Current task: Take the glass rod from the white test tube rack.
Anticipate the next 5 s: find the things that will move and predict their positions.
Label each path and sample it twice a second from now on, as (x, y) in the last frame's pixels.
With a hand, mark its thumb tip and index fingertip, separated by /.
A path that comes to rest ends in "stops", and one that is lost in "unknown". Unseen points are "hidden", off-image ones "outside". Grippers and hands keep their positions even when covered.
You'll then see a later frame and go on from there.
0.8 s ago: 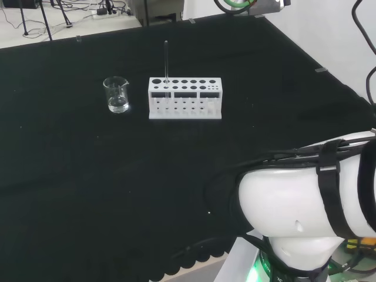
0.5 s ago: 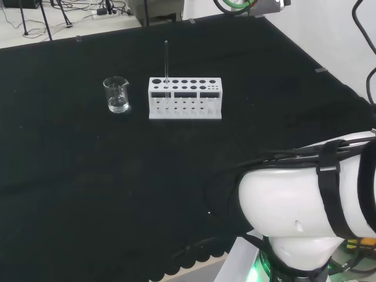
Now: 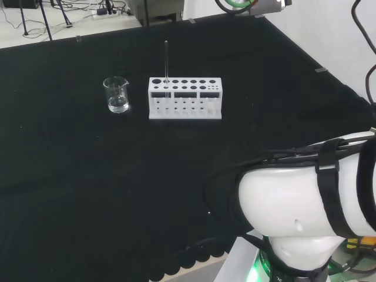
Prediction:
white five-fingered robot hand: outside outside outside outside outside outside (154, 4)/(156, 0) (156, 14)/(158, 0) (158, 29)/(159, 5) (160, 41)/(161, 15) (161, 50)/(161, 26)

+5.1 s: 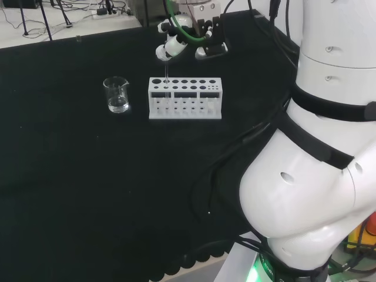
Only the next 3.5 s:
clear glass rod: (167, 75) (167, 75) (167, 75) (167, 75) (167, 74) (167, 66) (169, 53) (169, 46)
white five-fingered robot hand: (160, 52)/(160, 29) (160, 54)/(160, 33) (162, 51)/(160, 35) (163, 50)/(161, 42) (165, 49)/(163, 42) (166, 39)/(163, 31) (166, 25)/(163, 17) (166, 17)/(163, 8)

